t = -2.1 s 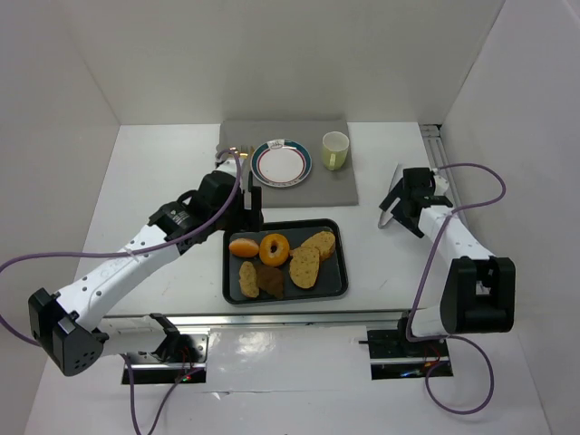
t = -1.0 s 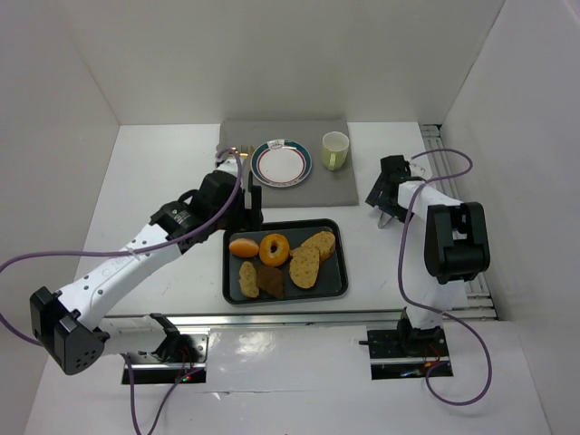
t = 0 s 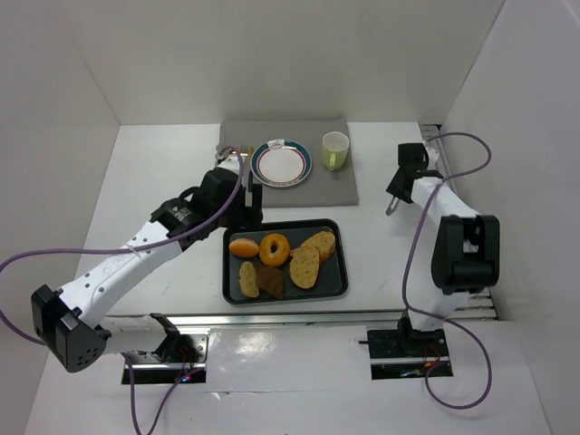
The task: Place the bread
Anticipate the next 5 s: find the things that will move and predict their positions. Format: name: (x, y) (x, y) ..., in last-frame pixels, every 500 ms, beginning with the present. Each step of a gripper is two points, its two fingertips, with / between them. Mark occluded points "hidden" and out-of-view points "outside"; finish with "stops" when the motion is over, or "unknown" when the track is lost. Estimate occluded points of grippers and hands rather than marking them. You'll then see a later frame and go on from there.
metal tongs: (405, 182) (375, 211) (299, 254) (274, 245) (270, 248) (266, 249) (269, 250) (273, 248) (270, 246) (271, 235) (286, 187)
oval orange bread roll: (244, 247) (244, 247) (244, 247) (244, 247) (242, 247) (239, 246) (241, 246) (244, 247) (243, 246) (245, 233) (266, 175)
robot's left gripper: (230, 212)/(261, 215) (224, 205)/(254, 206) (192, 197)/(222, 191) (185, 199)/(215, 192) stops
robot's right gripper: (395, 192)/(403, 196) (367, 212)/(377, 214) (290, 264)/(302, 258) (276, 249)/(289, 240) (270, 255)/(281, 245) (268, 258)/(280, 246) (272, 260)/(283, 249) (271, 254)/(283, 242) (270, 255)/(282, 242) (266, 248)/(274, 240) (294, 174)/(304, 171)

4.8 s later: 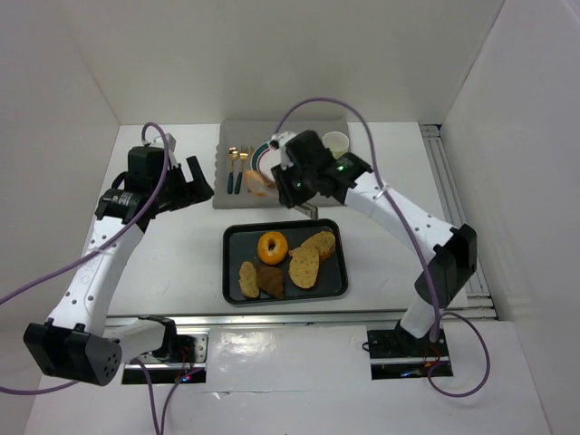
metal tongs: (283, 195) (293, 172) (291, 165) (292, 217) (295, 255) (298, 258) (299, 257) (289, 214) (285, 175) (286, 168) (286, 161)
oval orange bread roll: (258, 184) (281, 160) (283, 163) (283, 164) (283, 164) (283, 164) (283, 164) (283, 164) hidden hidden hidden
orange bagel: (272, 247) (272, 247) (272, 247) (272, 247) (272, 247) (272, 247) (268, 240) (257, 196) (264, 161) stops
robot's left gripper: (183, 199)/(212, 191) (189, 215)/(217, 206) (191, 220)/(219, 211) (190, 220)/(218, 212) (191, 220)/(218, 212) (191, 219)/(219, 211) (192, 221)/(219, 213) (191, 208)/(219, 200) stops
robot's right gripper: (282, 201)/(291, 196) (291, 176)/(302, 175) (288, 171)/(307, 169) (287, 202)/(303, 198) (291, 259)/(306, 254) (297, 259)/(312, 255) (298, 268)/(307, 265) (287, 232)/(296, 228) (283, 177)/(291, 175) (282, 176)/(291, 174) (275, 174)/(291, 170)

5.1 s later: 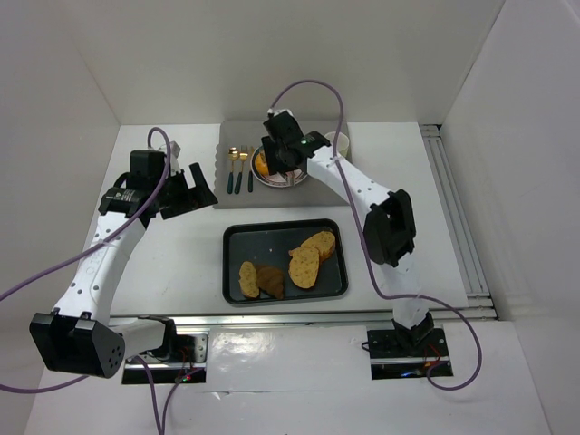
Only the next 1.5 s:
metal tongs: (285, 160) (344, 183) (393, 180) (389, 192)
robot's right gripper: (274, 169)/(291, 165) (332, 182)/(351, 183) (387, 189)/(404, 194) (377, 182)/(403, 191)

